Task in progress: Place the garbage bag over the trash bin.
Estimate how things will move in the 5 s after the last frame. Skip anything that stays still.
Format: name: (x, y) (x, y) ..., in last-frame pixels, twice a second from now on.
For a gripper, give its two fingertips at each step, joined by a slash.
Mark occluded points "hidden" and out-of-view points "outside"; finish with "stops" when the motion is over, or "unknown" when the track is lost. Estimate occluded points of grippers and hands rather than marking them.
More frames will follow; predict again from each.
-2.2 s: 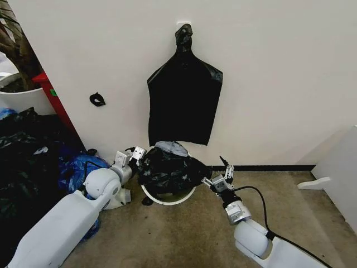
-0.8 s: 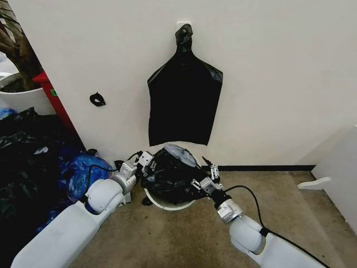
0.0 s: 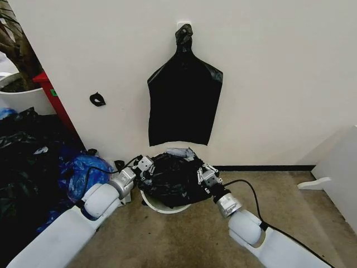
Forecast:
black garbage bag: (175, 178) (177, 183) (176, 173) (177, 170) (178, 172) (181, 177) (181, 176) (182, 172) (177, 173) (182, 166) (186, 164)
white trash bin: (168, 184) (170, 188) (170, 180) (174, 177) (177, 178) (179, 182) (179, 181) (177, 175) (180, 170) (181, 167) (183, 166)
robot's left gripper: (157, 157)/(157, 157) (161, 158)/(162, 158) (161, 148)/(161, 148) (157, 147)/(157, 147) (162, 152)/(163, 152) (165, 154)/(165, 154) (165, 153)/(166, 153) (162, 148)/(162, 148) (161, 145)/(161, 145) (161, 144)/(161, 144) (162, 141)/(162, 142)
robot's right gripper: (194, 158)/(194, 158) (205, 158)/(205, 158) (202, 165)/(201, 165) (233, 159)/(222, 161) (215, 163)/(192, 166) (202, 169)/(186, 170) (199, 176)/(192, 177) (192, 180)/(192, 180) (171, 211)/(171, 212) (193, 196)/(193, 196) (204, 192)/(203, 192)

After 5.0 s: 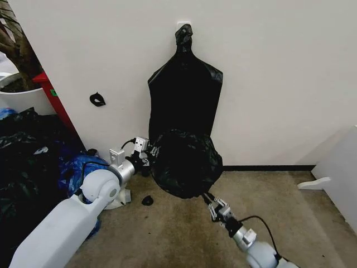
black garbage bag: (186, 164) (182, 165) (181, 167) (182, 166) (183, 167) (188, 170) (194, 177) (208, 177) (218, 183) (221, 188) (224, 191)
white trash bin: (183, 166) (181, 167) (180, 168) (180, 167) (181, 168) (186, 171) (193, 178) (207, 178) (216, 183) (219, 188) (222, 190)
robot's left gripper: (162, 141)/(162, 142) (157, 143)/(157, 144) (158, 144)/(158, 144) (157, 142)/(157, 142) (159, 143)/(159, 143) (162, 145)/(163, 145) (169, 155)/(169, 155) (181, 154)/(181, 154) (192, 159)/(192, 159) (196, 162)/(197, 162) (197, 163)/(198, 163)
robot's right gripper: (204, 192)/(203, 192) (208, 194)/(202, 208) (223, 166)/(210, 173) (219, 170)/(215, 171) (221, 168)/(221, 168) (237, 160)/(235, 161) (239, 150)/(230, 148) (216, 179)/(216, 179) (215, 182)/(215, 182) (216, 176)/(216, 176) (224, 175)/(224, 175)

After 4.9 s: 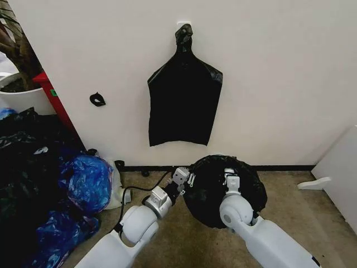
black garbage bag: (225, 192) (222, 191) (223, 191) (224, 193) (224, 195) (225, 194) (225, 194) (222, 191) (216, 191) (208, 194) (200, 197)
white trash bin: (223, 190) (220, 188) (222, 189) (222, 191) (222, 194) (223, 193) (223, 194) (221, 192) (215, 192) (207, 195) (200, 198)
robot's left gripper: (197, 163)/(198, 164) (196, 162)/(196, 162) (200, 163)/(200, 163) (197, 162)/(197, 162) (197, 166)/(197, 166) (199, 165)/(199, 166) (198, 165)/(198, 166) (197, 166)/(198, 166) (187, 161)/(187, 161) (178, 160)/(178, 160) (171, 173)/(171, 173)
robot's right gripper: (226, 174)/(226, 174) (213, 182)/(213, 182) (215, 188)/(215, 188) (215, 176)/(215, 176) (213, 172)/(213, 172) (223, 171)/(223, 171) (203, 181)/(203, 181) (212, 180)/(211, 180) (192, 166)/(182, 174) (202, 151)/(180, 166) (230, 155)/(206, 156)

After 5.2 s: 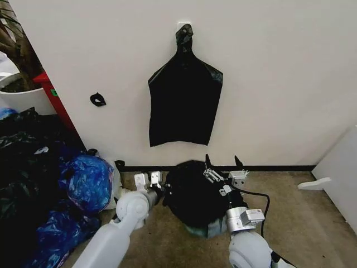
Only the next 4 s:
black garbage bag: (197, 198) (197, 200) (197, 203) (198, 204) stops
robot's left gripper: (172, 183)/(172, 183) (167, 192)/(173, 192) (158, 188)/(175, 187) (163, 196)/(180, 194) (165, 187)/(180, 186) (168, 186)/(184, 185) (140, 143)/(161, 146) (116, 140)/(142, 139) unknown
robot's right gripper: (232, 155)/(208, 156) (235, 157)/(210, 157) (238, 152)/(213, 152) (238, 153)/(213, 154) (219, 174)/(196, 177) (207, 198)/(185, 204) (228, 158)/(203, 161) (278, 151)/(247, 153) unknown

